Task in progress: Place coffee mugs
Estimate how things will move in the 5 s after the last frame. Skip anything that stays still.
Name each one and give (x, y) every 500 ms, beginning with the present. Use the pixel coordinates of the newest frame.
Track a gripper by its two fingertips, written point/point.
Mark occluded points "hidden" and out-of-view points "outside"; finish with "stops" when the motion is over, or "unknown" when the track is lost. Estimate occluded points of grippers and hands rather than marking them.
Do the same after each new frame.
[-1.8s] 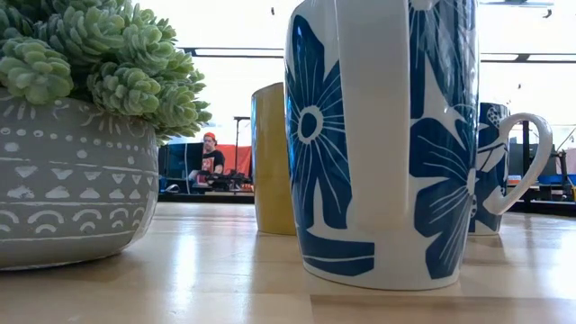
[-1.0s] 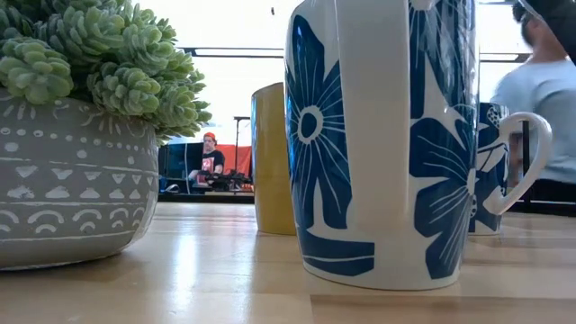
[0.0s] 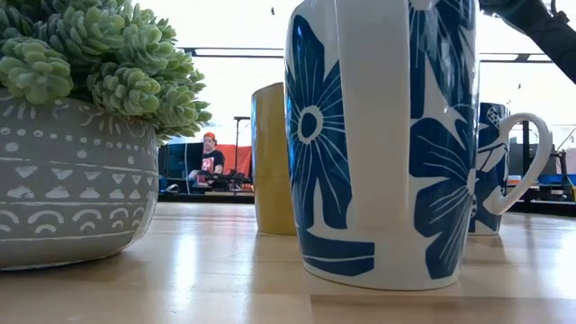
left gripper: outside outside outside outside outside outside outside outside outside (209, 11)/(213, 2) (258, 38)/(268, 13)

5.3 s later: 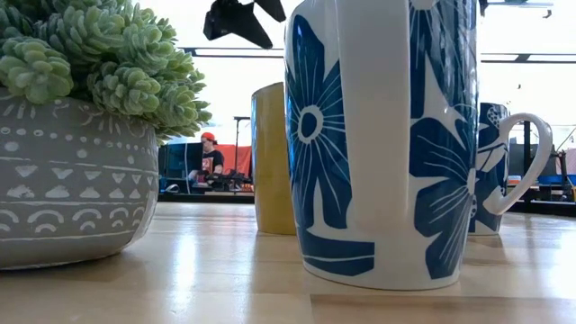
yellow mug: (307, 158) (307, 158) (301, 158) (296, 158) (293, 157) (307, 158) hidden hidden hidden hidden hidden
left gripper: (271, 48)/(284, 21) (258, 105)/(281, 88) (254, 124)/(279, 107) (250, 144)/(278, 126) (257, 143)/(276, 132) (281, 139)/(292, 134) (307, 117)/(317, 112) (330, 69)/(340, 64) (337, 59)/(347, 53) stops

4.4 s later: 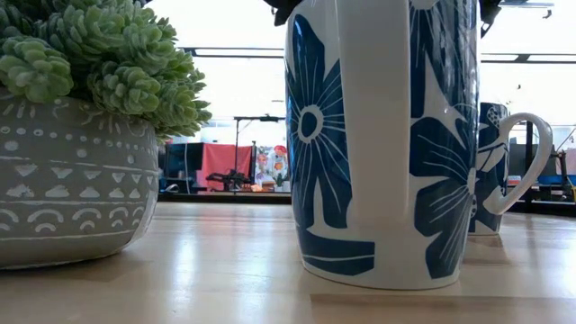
left gripper: (337, 56)/(347, 50) (337, 56)/(347, 50) (337, 56)/(347, 50) (337, 56)/(347, 50) (337, 56)/(347, 50) (337, 56)/(347, 50) (320, 65)/(337, 57) (293, 81)/(320, 68) (212, 14)/(236, 0) outside outside

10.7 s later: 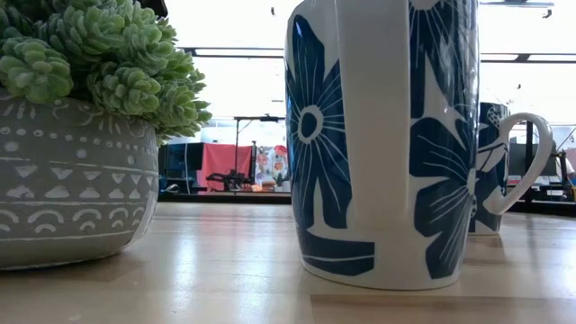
right gripper: outside outside outside outside outside outside outside outside outside (432, 112)/(464, 112) (444, 135)/(468, 135)

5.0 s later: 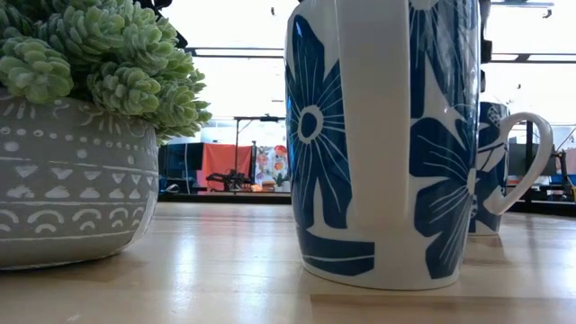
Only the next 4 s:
blue and white floral mug: (475, 168) (477, 168) (455, 165) hidden hidden hidden (446, 97) (444, 120) hidden
right gripper: (443, 135)/(468, 135) (459, 136)/(473, 136) (452, 139)/(463, 139) (448, 122)/(459, 122) (446, 99)/(456, 101) (443, 76)/(454, 80) (440, 81)/(451, 84) (431, 100)/(441, 104) (410, 122)/(420, 125)

